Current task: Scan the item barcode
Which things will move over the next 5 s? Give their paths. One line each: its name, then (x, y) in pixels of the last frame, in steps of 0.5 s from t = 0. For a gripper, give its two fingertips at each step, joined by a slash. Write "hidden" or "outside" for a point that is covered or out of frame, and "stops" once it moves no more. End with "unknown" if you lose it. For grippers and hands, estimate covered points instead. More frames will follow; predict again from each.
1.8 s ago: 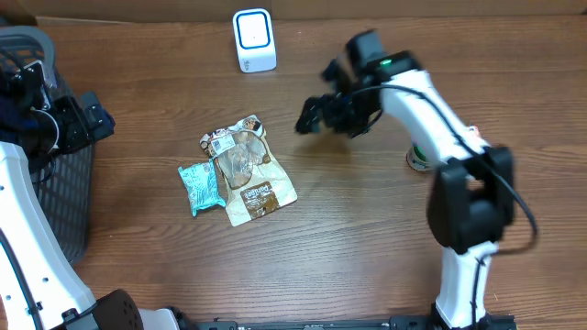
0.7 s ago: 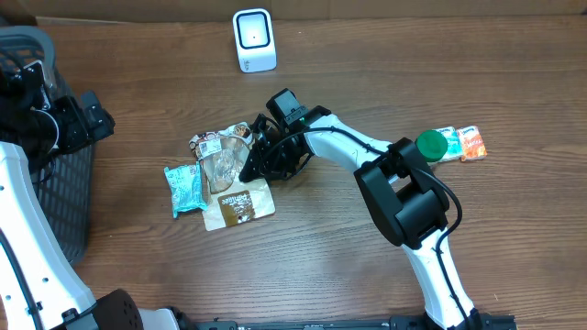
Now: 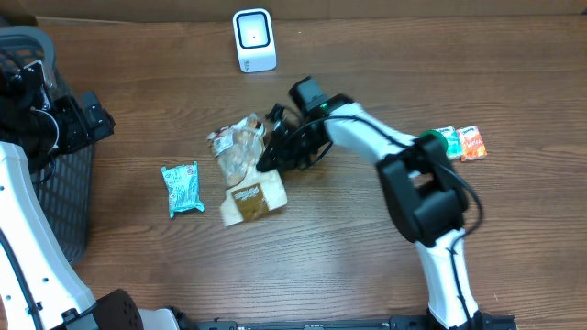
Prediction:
beige and brown snack pouch: (247, 171) (256, 133) (286, 119) (302, 157) (305, 159) (305, 159) (305, 158) (305, 158) (300, 159) (287, 161) (274, 163)
robot's left gripper: (62, 147)/(112, 121) (62, 147)/(112, 121) (62, 147)/(112, 121) (62, 147)/(112, 121) (62, 147)/(112, 121) (62, 147)/(112, 121) (61, 144)/(110, 119) (62, 145)/(112, 119) (75, 138)/(114, 101) (75, 137)/(112, 98) (98, 130)/(138, 96)
robot's right gripper: (260, 167)/(261, 167) (266, 134)/(266, 134) (292, 103)/(292, 103) (288, 123)/(288, 123) (310, 129)/(332, 129) (333, 143)/(359, 149) (347, 139)/(375, 144) (345, 145)/(372, 148) (336, 148)/(361, 151) (320, 156)/(337, 159) (307, 170)/(315, 172)

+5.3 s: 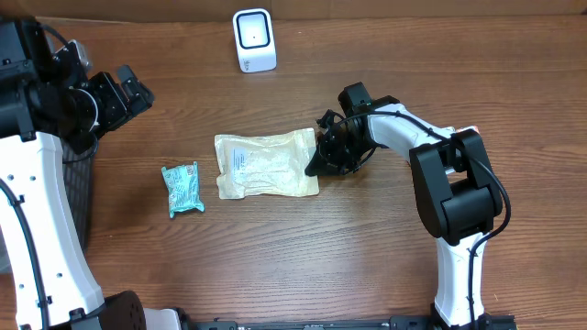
beige and brown snack pouch: (268, 164) (272, 164) (276, 165) (278, 163) (279, 158) (282, 154) (293, 153) (296, 152) (298, 155) (299, 157) (291, 157)
robot's left gripper: (108, 126)/(150, 95) (114, 127)/(157, 97) (197, 92)/(236, 93) (248, 113)/(264, 120) (255, 122)/(259, 123) (266, 152)/(268, 152) (272, 158)/(274, 158) stops
robot's right gripper: (309, 174)/(309, 174) (325, 162)/(325, 162) (324, 171)/(339, 174) (290, 197)/(298, 199) (298, 199)/(299, 200) (302, 162)/(310, 167) (317, 157)/(334, 167) (306, 159)/(318, 168) (336, 163)/(348, 174) (311, 167)/(325, 177) (298, 171)/(299, 172)

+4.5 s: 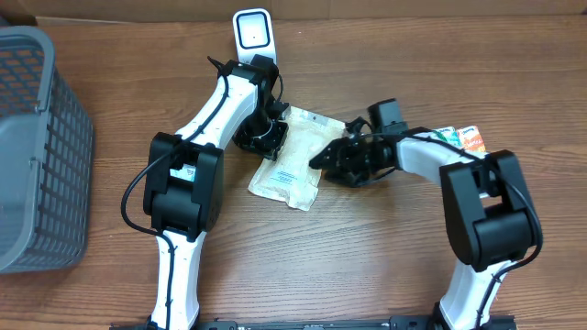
beige and brown snack pouch: (299, 157) (291, 157) (318, 161) (357, 158) (357, 175) (343, 178) (344, 178) (343, 178) (312, 171) (282, 158) (273, 151)
robot's left gripper: (273, 157)/(275, 157) (271, 157)/(276, 158) (265, 155)/(283, 158) (263, 152)/(279, 154) (217, 150)/(234, 147) (222, 151)/(240, 148) (237, 149)/(255, 147) (237, 149)/(255, 147) (220, 134)/(241, 131) (210, 116)/(232, 112) (227, 121)/(240, 117)
robot's right gripper: (311, 167)/(325, 177) (298, 171)/(299, 172) (327, 171)/(327, 171) (364, 170)/(364, 170) (335, 187)/(351, 179) (284, 189)/(313, 176) (362, 173)/(388, 176) (382, 190)/(405, 191) (354, 206)/(375, 206) (271, 176)/(294, 178) (293, 113)/(316, 113)

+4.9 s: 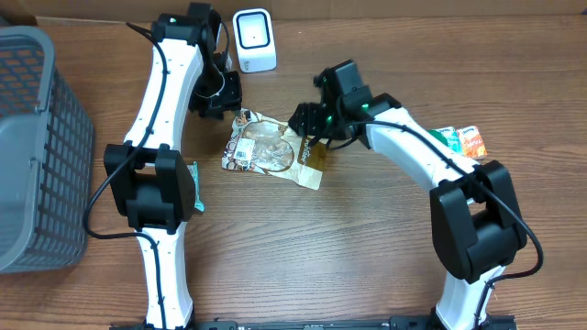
beige and brown snack pouch: (273, 150) (272, 152) (275, 165) (280, 167) (285, 170) (289, 171) (297, 171) (299, 171) (292, 172) (299, 171) (300, 171)
robot's left gripper: (225, 118)/(239, 114) (228, 124)/(241, 119) (227, 125)/(242, 119) (245, 150)/(245, 150) (260, 146)/(260, 146) (269, 157)/(269, 157) (277, 160)/(277, 160) stops
robot's right gripper: (293, 121)/(316, 123) (289, 129)/(310, 127) (305, 170)/(323, 171) (317, 165)/(332, 169) (329, 150)/(341, 155) (328, 150)/(341, 155) (327, 152)/(341, 157) (309, 164)/(325, 170) (294, 171)/(302, 175) (311, 168)/(316, 171) (312, 169)/(313, 169)

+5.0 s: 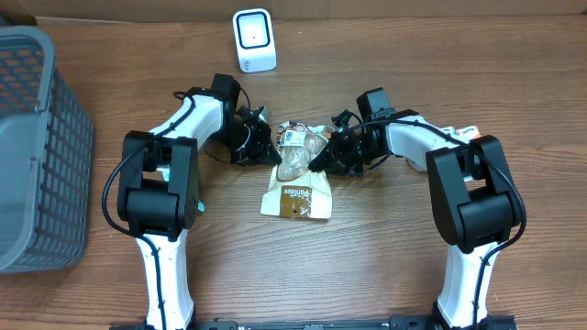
beige and brown snack pouch: (300, 171) (303, 158) (289, 135) (288, 132) (283, 133) (289, 87) (296, 41) (295, 7) (287, 13) (279, 18) (277, 21)
robot's left gripper: (279, 161)/(280, 161) (239, 136)/(244, 134) (182, 99)/(196, 94) (156, 104)/(197, 91) (96, 114)/(137, 91) stops
robot's right gripper: (312, 169)/(313, 169) (312, 154)/(312, 154) (303, 130)/(303, 130) (303, 127)/(303, 127) (295, 129)/(295, 129) (289, 71)/(289, 71) (295, 2)/(295, 2) (289, 11)/(289, 11) (287, 20)/(287, 20) (281, 26)/(281, 26) (280, 28)/(280, 28)

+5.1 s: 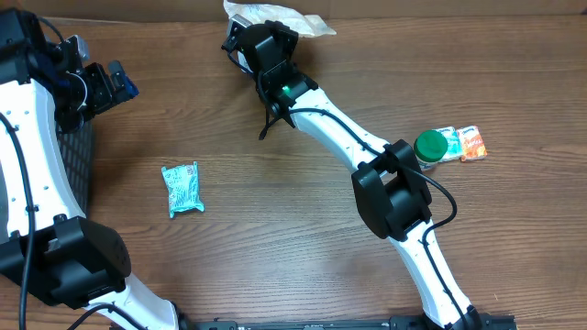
beige and brown snack pouch: (277, 21) (284, 22) (347, 39) (416, 58) (444, 83) (448, 115) (442, 122) (437, 115) stops
robot's right gripper: (281, 29)/(281, 29) (292, 28)/(292, 28) (352, 36)/(352, 36) (440, 42)/(440, 42) (460, 80)/(460, 80) (464, 109)/(464, 109) (464, 112)/(470, 125) (471, 115)/(480, 132) (412, 104)/(431, 117) (310, 129)/(341, 128) (223, 166)/(248, 157)

